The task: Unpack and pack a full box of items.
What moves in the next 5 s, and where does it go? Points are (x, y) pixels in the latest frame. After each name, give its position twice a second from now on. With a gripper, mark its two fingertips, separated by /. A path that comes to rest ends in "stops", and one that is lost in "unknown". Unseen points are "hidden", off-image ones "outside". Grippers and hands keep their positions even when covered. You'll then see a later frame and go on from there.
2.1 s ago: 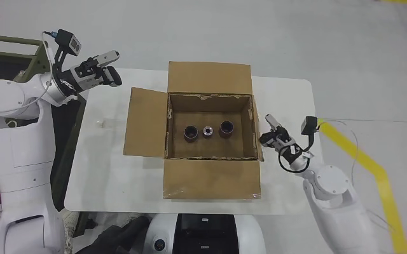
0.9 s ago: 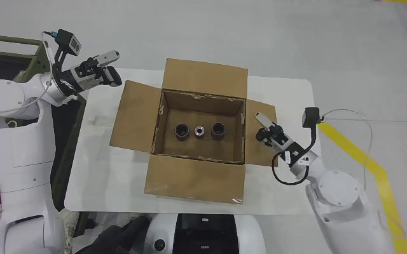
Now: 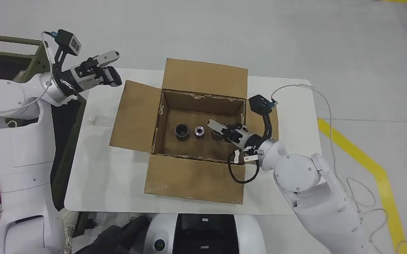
robot's right gripper: (207, 122)/(233, 129) (209, 122)/(236, 129) (197, 123)/(233, 121) (197, 130)/(233, 123) (196, 129)/(233, 122) (196, 129)/(230, 121) (203, 125)/(230, 122) (207, 126)/(231, 125) (204, 128)/(229, 127) (209, 128)/(225, 128) (208, 124)/(224, 123)

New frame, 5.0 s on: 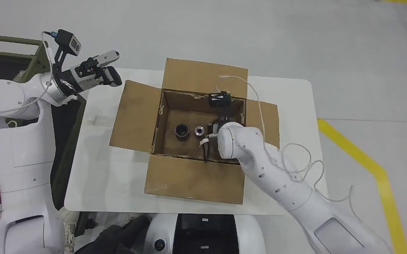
wide metal sleeve: (218, 127) (218, 124) (218, 124) (218, 124) (229, 121) (250, 117) (269, 118) (288, 119) (298, 122) (297, 125) (296, 126)
robot's right gripper: (208, 124)/(224, 123) (206, 122)/(223, 120) (206, 122)/(224, 120) (206, 122)/(224, 120) (211, 120)/(228, 118) (245, 111)/(262, 111) (289, 107)/(305, 112) (299, 108)/(314, 115) (296, 113)/(310, 120) (294, 117)/(308, 124) (296, 119)/(308, 127)

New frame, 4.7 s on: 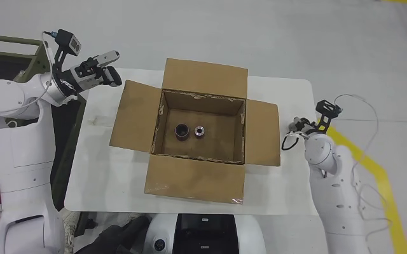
robot's right gripper: (295, 118)/(308, 125) (293, 119)/(307, 126) (289, 112)/(318, 128) (294, 106)/(328, 121) (250, 112)/(291, 112) (212, 125)/(250, 110) (195, 143)/(227, 117) (192, 147)/(221, 118) (192, 153)/(217, 121) (193, 145)/(214, 114) (194, 146)/(211, 115)

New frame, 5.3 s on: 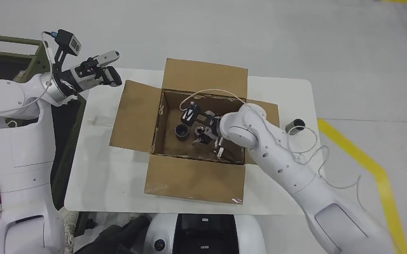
small silver bushing: (199, 132) (199, 132) (199, 132) (199, 132) (200, 131) (201, 130) (207, 129) (229, 129) (252, 129) (280, 133) (295, 134)
robot's right gripper: (193, 145)/(210, 115) (189, 147)/(206, 119) (191, 145)/(208, 119) (196, 136)/(201, 128) (195, 134)/(199, 127) (196, 132)/(200, 125) (199, 133)/(205, 126) (216, 131)/(222, 124) (246, 133)/(253, 127) (276, 135)/(284, 132) (290, 134)/(298, 133)

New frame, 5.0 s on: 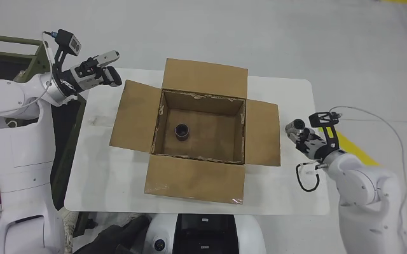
small silver bushing: (295, 134) (295, 135) (295, 137) (295, 140) (297, 142) (298, 144) (296, 143) (296, 143) hidden hidden (296, 143)
robot's right gripper: (290, 134)/(298, 133) (290, 136)/(298, 136) (290, 136)/(297, 136) (291, 140)/(298, 140) (294, 140)/(302, 142) (294, 142)/(301, 143) (289, 139)/(307, 143) (296, 134)/(319, 140) (286, 129)/(316, 132) (255, 123)/(287, 117) (209, 137)/(239, 116)

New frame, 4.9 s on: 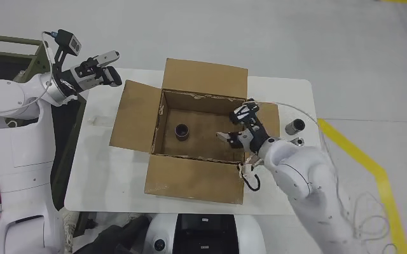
wide metal sleeve: (182, 132) (182, 132) (182, 132) (182, 132) (182, 132) (182, 132) (182, 129) (183, 125) (191, 123) (211, 118) (252, 117)
robot's right gripper: (215, 136)/(246, 116) (188, 143)/(214, 118) (180, 143)/(202, 116) (177, 145)/(198, 116) (174, 144)/(194, 117) (174, 144)/(194, 119) (177, 135)/(185, 125) (178, 133)/(185, 122) (185, 131)/(194, 119) (204, 126)/(214, 114) (239, 123)/(251, 114)

